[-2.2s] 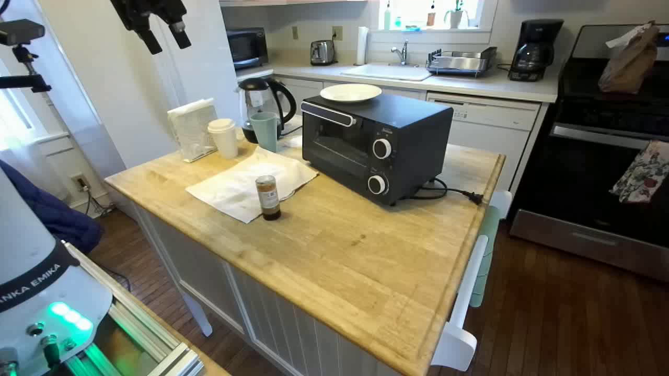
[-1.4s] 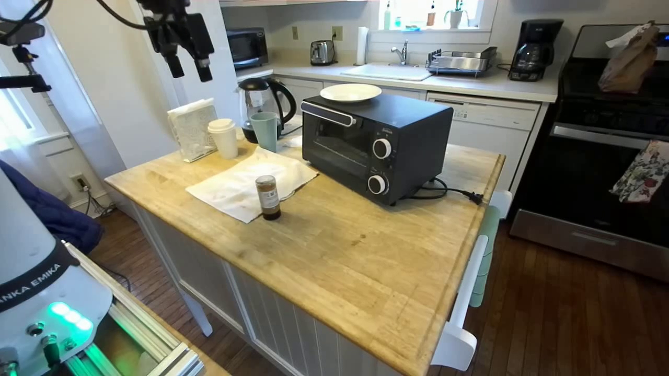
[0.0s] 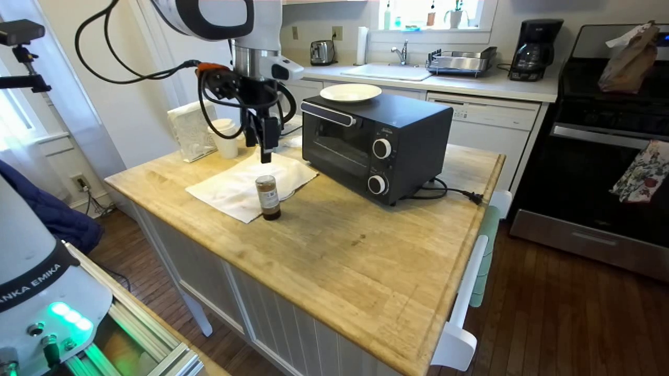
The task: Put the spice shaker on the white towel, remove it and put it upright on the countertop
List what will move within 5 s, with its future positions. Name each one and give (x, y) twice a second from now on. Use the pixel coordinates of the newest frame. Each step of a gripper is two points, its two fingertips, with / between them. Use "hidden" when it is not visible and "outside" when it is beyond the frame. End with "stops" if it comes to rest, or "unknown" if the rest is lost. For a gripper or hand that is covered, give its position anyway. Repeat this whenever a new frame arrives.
spice shaker with dark cap: (269, 197) (269, 197) (269, 197) (269, 196) (276, 186) (282, 182) (279, 177) stops
gripper: (267, 162)/(253, 147) (268, 179)/(256, 166) (267, 190)/(258, 178) (266, 192)/(262, 185) (271, 180)/(271, 174) (274, 177)/(277, 171) (274, 172)/(278, 165) (266, 169)/(271, 160) (265, 168)/(272, 156) (272, 167)/(278, 157) (275, 170)/(278, 163)

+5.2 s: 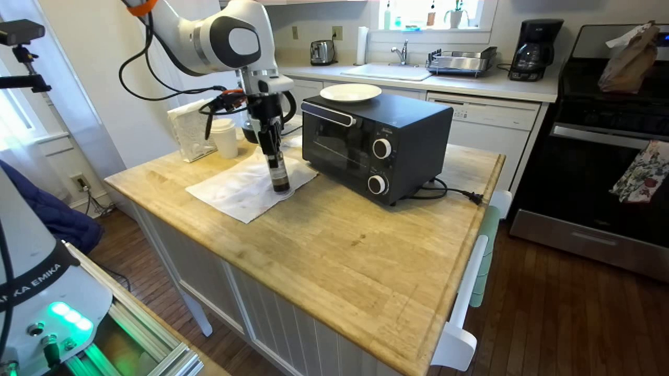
spice shaker with dark cap: (278, 172) (276, 172) (273, 171) (272, 170) (271, 169) (264, 174) stops
gripper: (275, 167)/(278, 161) (267, 162)/(272, 157) (269, 162)/(276, 157) (266, 164)/(272, 160) (265, 165)/(271, 161) (260, 164)/(272, 158) (259, 168)/(269, 161) (263, 172)/(271, 160) (257, 177)/(269, 165) (259, 181)/(273, 168) (261, 183)/(275, 170)

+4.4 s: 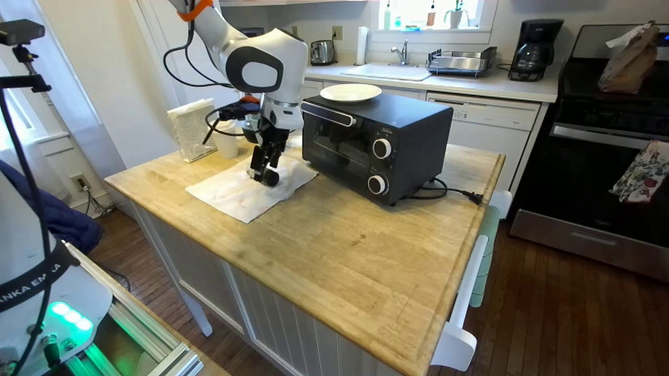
spice shaker with dark cap: (263, 174) (263, 174) (262, 175) (259, 175) (258, 175) (257, 175) (260, 167) (274, 166) (287, 172) (300, 178) (309, 186)
gripper: (259, 180)/(273, 168) (260, 182)/(275, 170) (266, 182)/(275, 174) (268, 182)/(276, 174) (264, 181)/(277, 169) (267, 181)/(274, 174) (270, 172)/(278, 165) (282, 167)/(291, 160) (293, 168)/(304, 162) (303, 173)/(314, 166) (310, 179)/(322, 173)

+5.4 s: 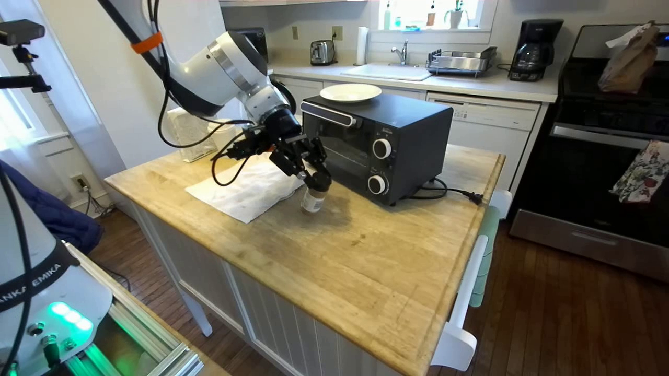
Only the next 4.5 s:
spice shaker with dark cap: (316, 192) (325, 197) (330, 202) (333, 205) (332, 208) stops
gripper: (315, 184)/(328, 177) (322, 188)/(336, 182) (327, 193)/(341, 186) (330, 194)/(344, 187) (326, 196)/(347, 185) (327, 196)/(351, 182) (326, 188)/(347, 176) (318, 183)/(337, 174) (326, 174)/(335, 164) (308, 183)/(311, 165)

